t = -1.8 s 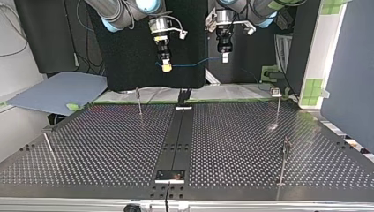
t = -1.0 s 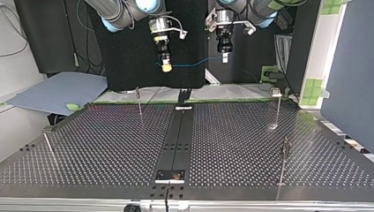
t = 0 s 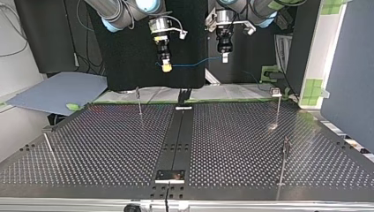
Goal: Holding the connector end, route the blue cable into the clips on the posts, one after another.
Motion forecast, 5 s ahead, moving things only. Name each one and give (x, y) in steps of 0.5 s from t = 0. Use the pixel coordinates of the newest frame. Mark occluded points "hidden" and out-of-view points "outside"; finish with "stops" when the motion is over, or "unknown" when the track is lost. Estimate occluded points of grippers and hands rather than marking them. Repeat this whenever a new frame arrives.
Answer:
robot's right gripper: (167, 67) (167, 67) (167, 67) (167, 67) (167, 67) (167, 67) (167, 67) (167, 67) (167, 67) (167, 60) (167, 54)

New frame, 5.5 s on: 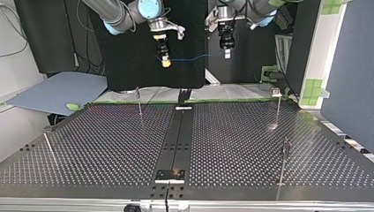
blue cable: (202, 58) (208, 70) (214, 81) (224, 88) (235, 95) (244, 101) (251, 107) (258, 114) (264, 119) (266, 122) (267, 124)
robot's left gripper: (228, 57) (231, 66) (239, 82) (251, 94) (268, 98) (276, 106) (285, 118) (299, 132) (309, 144) (309, 151) (315, 156)
robot's right gripper: (167, 62) (174, 75) (175, 92) (184, 102) (195, 107) (204, 111) (207, 117) (211, 125) (214, 128) stops

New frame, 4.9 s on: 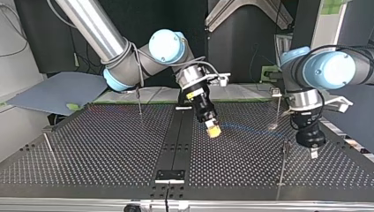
blue cable: (266, 124) (268, 126) (268, 133) (267, 134) (266, 135) stops
robot's left gripper: (315, 156) (313, 163) (319, 169) (311, 170) (311, 169) (313, 170) (314, 164) (310, 150) (294, 126) (289, 115) (288, 113)
robot's right gripper: (215, 130) (218, 133) (216, 140) (210, 146) (211, 149) (213, 150) (212, 152) (212, 152) (211, 151) stops

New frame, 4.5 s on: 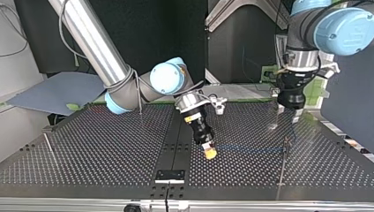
robot's left gripper: (289, 115) (288, 113) (293, 127) (291, 128) (292, 128) (284, 131) (273, 146) (264, 152) (262, 157) (264, 158) (265, 159)

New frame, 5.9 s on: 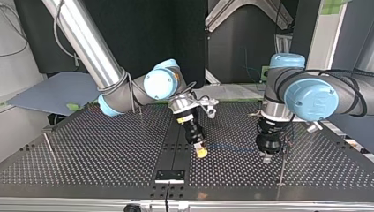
blue cable: (259, 136) (258, 135) (257, 134) (255, 129) (253, 124) (250, 122) (247, 120) (244, 118) (242, 114) (240, 111) (238, 109)
robot's left gripper: (265, 158) (264, 158) (256, 155) (233, 142) (216, 125) (208, 117) (196, 108) (189, 101) (187, 96) (182, 88) (182, 81)
robot's right gripper: (202, 149) (202, 149) (197, 144) (183, 133) (177, 124) (173, 117) (168, 110) (161, 101) (158, 82) (154, 71) (150, 68)

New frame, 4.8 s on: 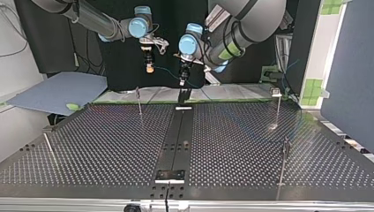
blue cable: (239, 109) (238, 108) (236, 108) (233, 108) (230, 108) (227, 108) (227, 109) (226, 110) (226, 112) (225, 113) (224, 115)
robot's left gripper: (182, 84) (182, 77) (175, 75) (171, 75) (166, 76) (161, 78) (156, 81) (153, 84) (153, 86) (149, 89) (149, 92)
robot's right gripper: (151, 67) (148, 69) (144, 70) (138, 72) (131, 74) (123, 76) (127, 76) (126, 78) (116, 78) (115, 82) (113, 86)

